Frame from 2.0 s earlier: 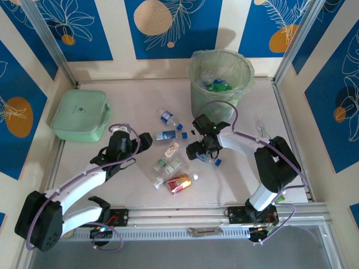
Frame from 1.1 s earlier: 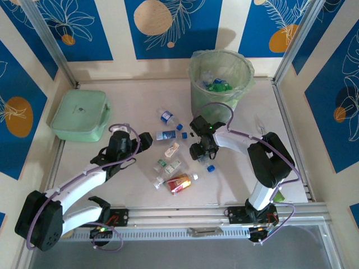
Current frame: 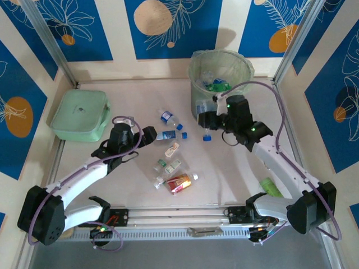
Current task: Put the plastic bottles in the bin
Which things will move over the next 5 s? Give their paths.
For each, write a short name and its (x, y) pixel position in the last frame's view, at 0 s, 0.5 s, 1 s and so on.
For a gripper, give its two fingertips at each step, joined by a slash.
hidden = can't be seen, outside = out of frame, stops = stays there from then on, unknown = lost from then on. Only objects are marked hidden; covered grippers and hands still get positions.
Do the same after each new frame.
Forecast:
blue-capped water bottle: (204, 119) (225, 77) (234, 61) (229, 70) (222, 80) stops
water bottle with dark blue label: (169, 118) (169, 118) (169, 118) (169, 118) (169, 118) (169, 118) (169, 118) (169, 118) (169, 118) (171, 99) (172, 80)
robot's left gripper: (138, 135)/(153, 128) (139, 136)/(154, 130) (137, 140)/(152, 134) (136, 140)/(152, 134) (136, 140)/(152, 134) (142, 138)/(158, 136) (152, 123)/(170, 124) (158, 117)/(176, 113) (163, 117)/(179, 112) (166, 113)/(174, 110) (163, 103)/(171, 101)
robot's right gripper: (203, 115)/(211, 114) (223, 74)/(231, 76) (233, 50)/(242, 53) (230, 64)/(242, 68) (230, 56)/(247, 61) (211, 91)/(229, 96) (205, 113)/(220, 119) (212, 114)/(228, 121) (217, 114)/(233, 121) (220, 114)/(236, 122) (222, 113)/(239, 121)

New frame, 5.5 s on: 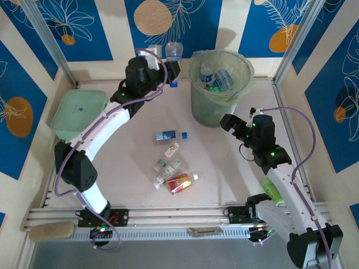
water bottle with dark blue label: (174, 62) (192, 71) (210, 79) (215, 84) stops
robot's left gripper: (171, 61)/(179, 60) (207, 52)/(214, 54) (213, 64)/(224, 67) (207, 64)/(222, 70) (165, 88)/(183, 93) (141, 123)/(160, 123) (136, 125)/(155, 124) (132, 126)/(152, 124) (130, 126)/(150, 124) stops
robot's right gripper: (228, 117)/(244, 127) (232, 116)/(246, 127) (232, 117)/(247, 128) (231, 118)/(245, 128) (213, 131)/(228, 141) (195, 161)/(210, 171) (182, 171)/(197, 178) (174, 166)/(189, 172) (174, 180)/(192, 181) (169, 183)/(188, 182) (173, 182)/(192, 180)

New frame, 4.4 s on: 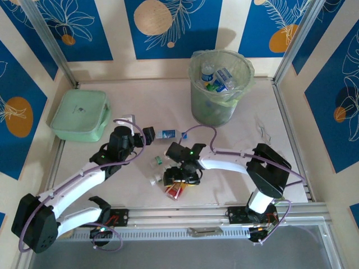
bottle with red and gold label: (178, 187) (182, 186) (189, 177) (203, 154) (216, 132) (229, 101) (233, 67) (228, 63) (220, 71) (215, 76) (214, 77)
robot's left gripper: (130, 127)/(149, 125) (128, 127)/(148, 125) (128, 127)/(147, 125) (128, 128)/(148, 126) (127, 130)/(146, 126) (134, 132)/(152, 128) (142, 132)/(159, 128) (141, 132)/(157, 129) (139, 133)/(156, 130) (138, 133)/(155, 130) (127, 134)/(143, 127)
robot's right gripper: (170, 183)/(189, 182) (172, 183)/(190, 180) (177, 185)/(195, 183) (181, 182)/(193, 182) (205, 148)/(215, 152) (228, 92)/(237, 96) (235, 57)/(244, 61) (225, 60)/(232, 65) (221, 57)/(232, 67) (225, 54)/(237, 63) (179, 113)/(192, 109)

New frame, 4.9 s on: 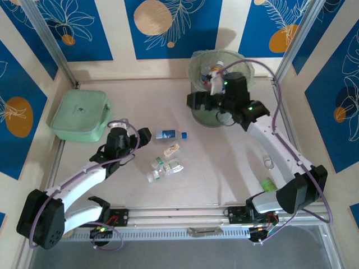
clear white-capped bottle: (167, 169) (167, 169) (167, 169) (166, 171) (166, 172) (165, 173) (165, 170) (168, 140) (186, 99) (219, 61) (227, 60)
robot's left gripper: (131, 134)/(147, 128) (118, 134)/(133, 125) (121, 137)/(136, 128) (123, 136)/(138, 127) (125, 135)/(139, 126) (125, 135)/(139, 126) (123, 134)/(137, 125) (124, 135)/(138, 126) (136, 132)/(151, 125) (148, 131)/(164, 129) (148, 132)/(165, 131)
robot's right gripper: (189, 97)/(203, 96) (157, 160)/(167, 150) (161, 173)/(170, 157) (166, 176)/(172, 158) (167, 179)/(172, 160) (168, 181)/(172, 162) (168, 178)/(171, 166) (165, 149)/(171, 139) (182, 104)/(192, 99) (218, 60)/(231, 59) (224, 64)/(236, 65)

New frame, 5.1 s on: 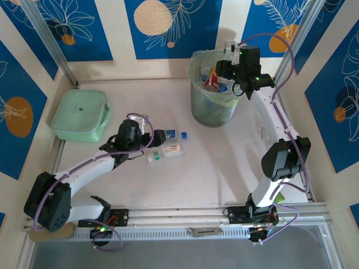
clear white-capped bottle: (227, 62) (224, 76) stops
clear bottle with green neck band: (167, 152) (167, 152) (167, 152) (167, 152) (169, 153) (171, 154) (173, 154) (173, 152) (176, 145) (180, 136) (181, 135)
robot's left gripper: (148, 132)/(165, 131) (148, 132)/(164, 132) (148, 133)/(165, 132) (151, 139)/(168, 140) (164, 143)/(180, 147) (170, 150)/(185, 158) (165, 153)/(179, 163) (168, 156)/(178, 163) (174, 147)/(181, 152) (178, 135)/(186, 139) (180, 138)/(188, 142)
robot's right gripper: (224, 65)/(236, 66) (223, 65)/(239, 68) (225, 64)/(246, 67) (215, 94)/(232, 98) (216, 101)/(230, 107) (215, 99)/(229, 106) (215, 99)/(228, 107) (212, 102)/(225, 109) (204, 115)/(216, 122) (189, 124)/(199, 130) (185, 121)/(192, 126)

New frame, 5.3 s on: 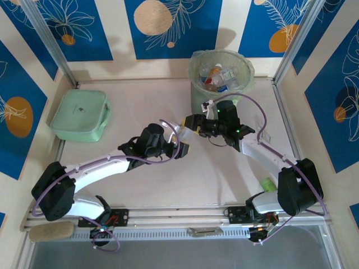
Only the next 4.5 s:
clear bottle with green neck band: (182, 134) (188, 108) (200, 75) (208, 64) (207, 68) (205, 71) (202, 73) (200, 75) stops
robot's left gripper: (177, 136)/(190, 143) (149, 125)/(167, 127) (133, 137)/(148, 130) (132, 138)/(147, 131) (132, 138)/(147, 131) (132, 138)/(147, 131) (135, 137)/(151, 132) (157, 120)/(171, 120) (162, 126)/(176, 127) (166, 141)/(181, 145)
robot's right gripper: (184, 121)/(191, 125) (194, 103)/(201, 107) (208, 53)/(216, 56) (213, 51)/(223, 54) (211, 50)/(226, 56) (211, 41)/(226, 46) (198, 61)/(213, 65) (205, 93)/(220, 97) (205, 100)/(220, 106) (202, 99)/(216, 105)

